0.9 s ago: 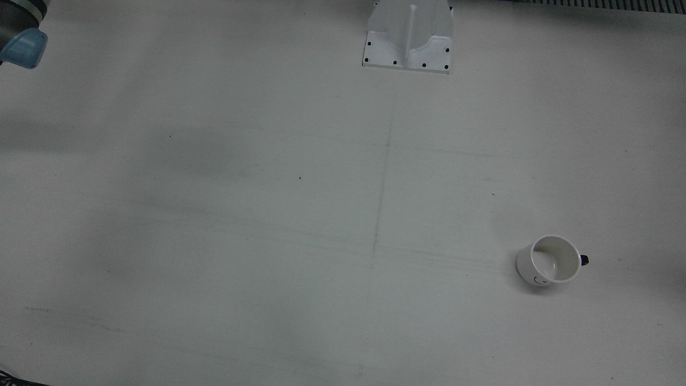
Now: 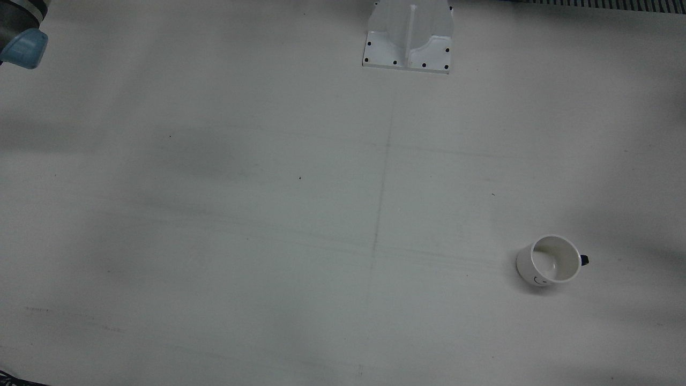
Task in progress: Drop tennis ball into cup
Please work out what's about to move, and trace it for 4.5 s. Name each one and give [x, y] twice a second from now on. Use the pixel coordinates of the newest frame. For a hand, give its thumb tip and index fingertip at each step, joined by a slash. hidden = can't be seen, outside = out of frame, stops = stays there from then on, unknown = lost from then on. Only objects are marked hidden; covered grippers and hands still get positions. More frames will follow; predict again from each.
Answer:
yellow tennis ball: hidden hidden [621, 228] [617, 229] [610, 231] [595, 238] [564, 253] [547, 262] stops
white and black robot hand: outside outside [588, 220]/[561, 239] [583, 215]/[559, 256] [574, 205]/[558, 285] [568, 203]/[557, 306] [567, 212]/[560, 312] [567, 218]/[562, 315] outside outside

